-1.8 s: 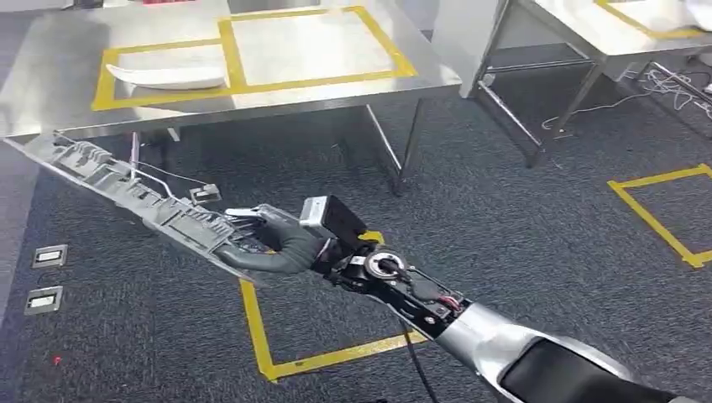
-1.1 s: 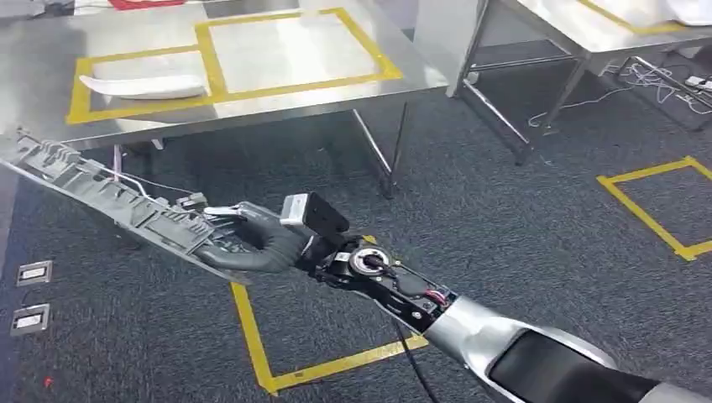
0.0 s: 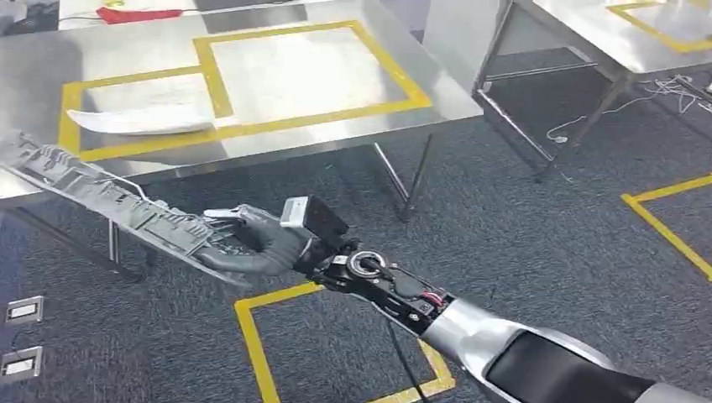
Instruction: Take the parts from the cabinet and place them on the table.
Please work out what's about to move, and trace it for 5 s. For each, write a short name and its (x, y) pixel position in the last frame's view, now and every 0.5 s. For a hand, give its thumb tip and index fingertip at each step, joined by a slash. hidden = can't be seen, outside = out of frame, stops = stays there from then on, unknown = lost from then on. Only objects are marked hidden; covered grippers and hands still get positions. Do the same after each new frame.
gray plastic wheel cover: (113, 208) (116, 210) (118, 212) (149, 171) (167, 146) (214, 113) (259, 110) (339, 148) (403, 161) (405, 162) (408, 163)
five-fingered robot hand: (197, 255)/(206, 214) (199, 256)/(206, 215) (200, 257)/(207, 217) (232, 231)/(243, 193) (241, 216)/(255, 176) (252, 188)/(271, 155) (278, 170)/(283, 138) (323, 178)/(328, 158) (370, 189)/(373, 169) (359, 190)/(358, 160) (347, 191)/(343, 152)

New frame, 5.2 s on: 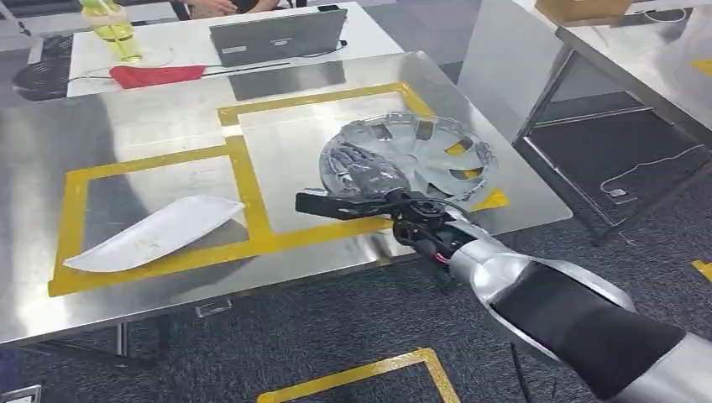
gray plastic wheel cover: (409, 164) (410, 165) (414, 169) (372, 174) (338, 175) (287, 180) (247, 186) (227, 187) (181, 186) (117, 195) (73, 206)
five-fingered robot hand: (343, 191)/(337, 148) (326, 185)/(294, 142) (376, 219)/(298, 145) (401, 240)/(302, 145) (417, 251)/(311, 143) (427, 257)/(311, 143) (439, 263)/(312, 140) (458, 269)/(330, 138) (453, 269)/(322, 137) (448, 268)/(314, 137) (453, 268)/(322, 136)

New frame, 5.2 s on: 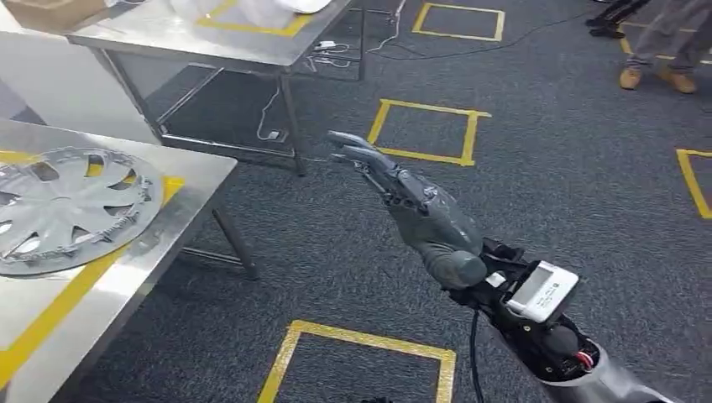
gray plastic wheel cover: (63, 210) (21, 240) hidden hidden hidden hidden hidden hidden hidden hidden hidden
five-fingered robot hand: (457, 268)/(329, 135) (460, 268)/(337, 138) (455, 266)/(341, 145) (456, 264)/(356, 154) (477, 269)/(382, 158) (475, 264)/(381, 158) (469, 263)/(379, 160) (465, 264)/(379, 163) stops

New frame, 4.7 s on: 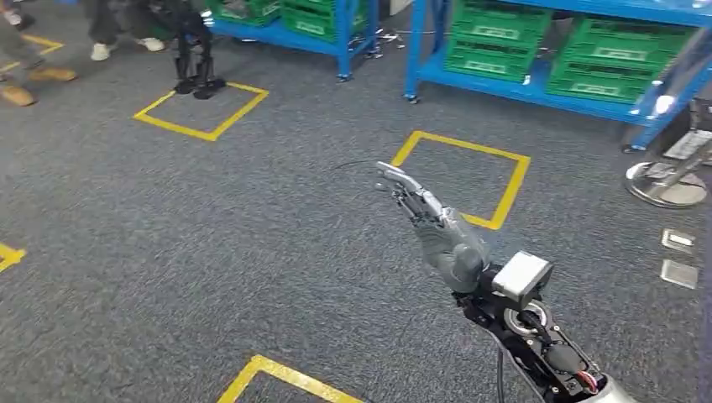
five-fingered robot hand: (462, 263)/(377, 163) (461, 266)/(375, 166) (460, 268)/(372, 170) (459, 270)/(370, 172) (456, 265)/(368, 167) (462, 259)/(378, 162) (460, 252)/(378, 158) (458, 252)/(376, 160) (453, 252)/(370, 162) (445, 250)/(359, 163) (443, 250)/(357, 163)

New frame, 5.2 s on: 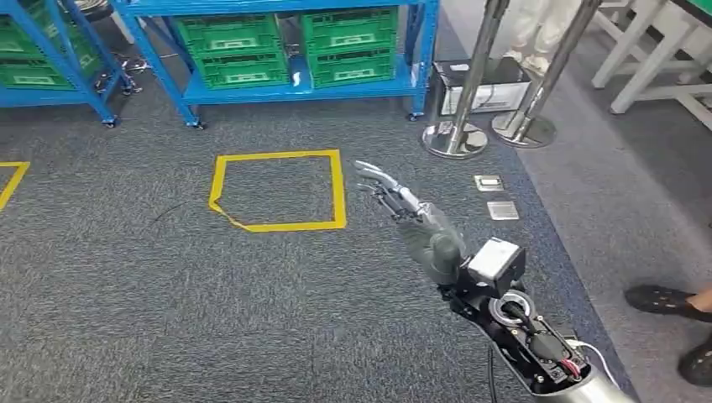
five-fingered robot hand: (443, 250)/(356, 163) (453, 252)/(366, 165) (447, 251)/(360, 164) (457, 261)/(374, 173) (446, 257)/(363, 174) (442, 254)/(359, 173) (442, 252)/(358, 173) (442, 251)/(358, 171) (440, 248)/(356, 170) (437, 245)/(355, 169) (445, 244)/(360, 168)

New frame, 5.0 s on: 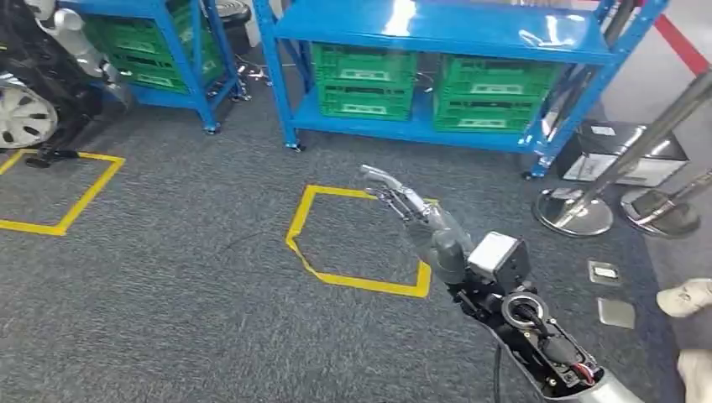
five-fingered robot hand: (445, 244)/(360, 168) (438, 244)/(354, 168) (442, 243)/(356, 165) (443, 242)/(355, 164) (436, 242)/(348, 167) (430, 242)/(341, 169) (429, 242)/(340, 170) (433, 240)/(347, 170) (422, 230)/(353, 165) (444, 272)/(401, 222) (478, 334)/(461, 301)

